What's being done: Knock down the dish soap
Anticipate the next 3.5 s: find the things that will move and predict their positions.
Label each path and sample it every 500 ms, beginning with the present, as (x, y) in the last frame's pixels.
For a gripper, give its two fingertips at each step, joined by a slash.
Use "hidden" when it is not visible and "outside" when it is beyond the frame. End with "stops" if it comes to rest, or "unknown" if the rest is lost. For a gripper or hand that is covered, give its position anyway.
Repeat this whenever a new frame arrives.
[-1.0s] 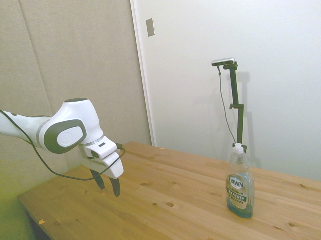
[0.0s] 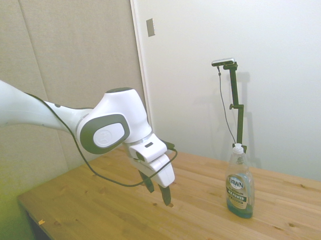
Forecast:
Dawn dish soap bottle: (240, 184) (240, 184) (240, 184) (240, 184) (240, 184) (243, 183) (257, 184) (267, 187)
gripper: (167, 201)/(153, 189) (205, 204)/(188, 191) (233, 222)/(213, 207) (238, 217)/(225, 208) (236, 201)/(233, 199) (238, 166)/(238, 166) (260, 166)/(260, 166) (243, 159)/(243, 159)

